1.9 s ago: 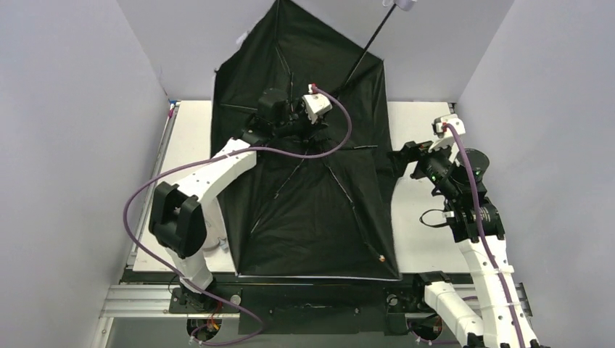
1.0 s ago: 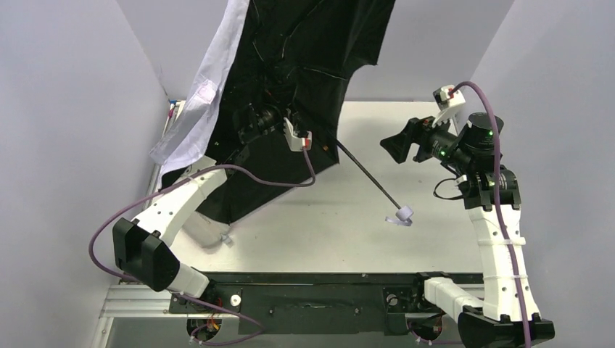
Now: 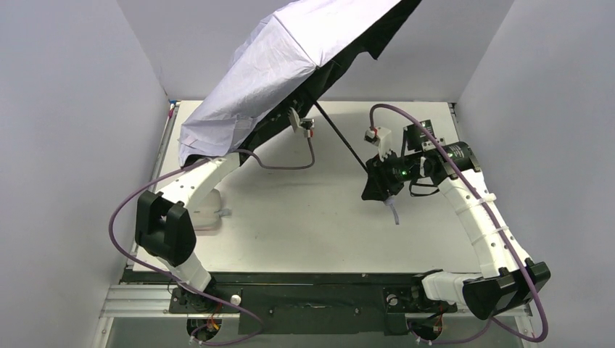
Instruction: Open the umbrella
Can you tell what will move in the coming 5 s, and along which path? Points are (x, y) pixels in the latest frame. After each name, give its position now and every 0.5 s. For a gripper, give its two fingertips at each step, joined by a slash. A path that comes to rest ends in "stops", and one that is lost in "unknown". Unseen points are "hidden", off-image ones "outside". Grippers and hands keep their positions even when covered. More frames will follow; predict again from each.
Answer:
lavender umbrella with black lining: (295, 65) (302, 63) (313, 60) (324, 58) (319, 56) (319, 54) (325, 55) (325, 53) (324, 51) (319, 55) (306, 63)
robot's left gripper: (299, 63)/(298, 65) (304, 59)/(303, 61) (309, 58)/(309, 60) (320, 55)/(320, 57) (316, 43)/(315, 45) (312, 38)/(312, 40) (316, 41)/(315, 44) (316, 35)/(315, 38) (315, 30)/(315, 33) (309, 43)/(308, 46) (294, 41)/(293, 55)
robot's right gripper: (362, 197)/(368, 191) (361, 203)/(365, 199) (362, 209)/(362, 208) (367, 206)/(368, 205) (366, 196)/(367, 194) (363, 191)/(364, 189) (364, 190)/(366, 188) (365, 184)/(367, 181) (364, 180)/(366, 177) (365, 184)/(367, 181) (364, 192)/(365, 189)

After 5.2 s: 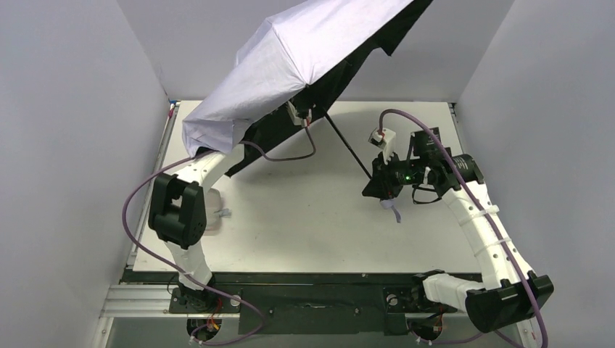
lavender umbrella with black lining: (300, 67) (306, 69) (331, 58) (337, 49) (350, 38) (349, 39) (345, 46) (340, 52) (337, 54) (336, 61) (346, 80)
robot's left gripper: (291, 49)/(291, 67) (312, 83)/(309, 104) (296, 78)/(313, 111) (320, 89)/(343, 102) (337, 77)/(358, 77) (325, 88)/(341, 86) (338, 86)/(351, 83) (343, 77)/(354, 71) (325, 87)/(339, 81) (346, 84)/(347, 83) (331, 118)/(333, 117)
robot's right gripper: (362, 193)/(364, 191) (358, 188)/(360, 187) (358, 179)/(360, 178) (352, 168)/(354, 167) (347, 155)/(349, 155) (350, 156)/(352, 156) (346, 165)/(348, 164) (341, 171)/(343, 171) (345, 167)/(346, 166) (340, 172)/(342, 171) (375, 149)/(380, 147)

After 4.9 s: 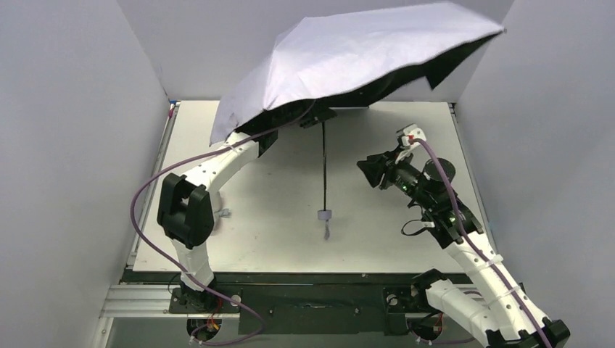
lavender umbrella with black lining: (346, 79) (346, 83) (342, 88) (342, 87) (340, 87) (344, 94) (342, 96) (344, 96) (346, 94) (350, 90) (356, 79)
robot's left gripper: (334, 114)/(336, 113) (330, 127)/(332, 126) (320, 140)/(321, 139) (314, 142)/(315, 141) (314, 139)/(316, 138) (319, 146)/(320, 146) (318, 148)/(320, 148) (319, 151)/(321, 152) (318, 147)/(319, 147) (319, 139)/(320, 139) (324, 128)/(326, 128)
robot's right gripper: (359, 161)/(367, 156) (382, 129)/(385, 127) (402, 89)/(404, 88) (418, 81)/(424, 76) (400, 133)/(405, 115) (398, 136)/(400, 118) (405, 144)/(409, 126) (406, 128)/(409, 112) (423, 108)/(424, 106) (440, 80)/(442, 78) (413, 99)/(426, 94)

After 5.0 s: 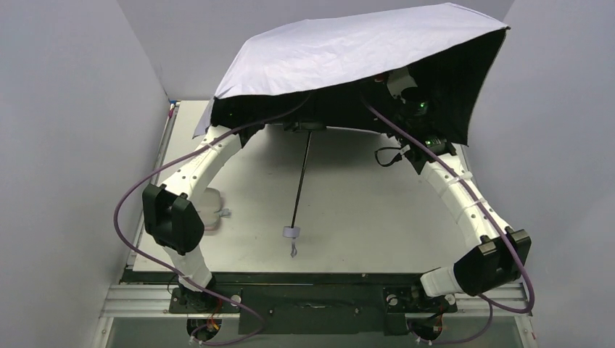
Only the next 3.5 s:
lavender umbrella with black lining: (356, 79) (356, 73) (354, 81) (344, 111) (335, 143) (332, 152) stops
robot's left gripper: (324, 128)/(326, 127) (327, 123)/(328, 122) (327, 125)/(329, 124) (328, 153)/(329, 153) (318, 160)/(331, 170) (280, 193)/(294, 215) (234, 212)/(243, 243) (195, 218)/(211, 247)
robot's right gripper: (413, 100)/(426, 94) (390, 110)/(417, 95) (363, 126)/(387, 111) (367, 168)/(386, 152) (371, 188)/(389, 172) (376, 212)/(391, 191) (399, 231)/(411, 208) (425, 243)/(441, 221)

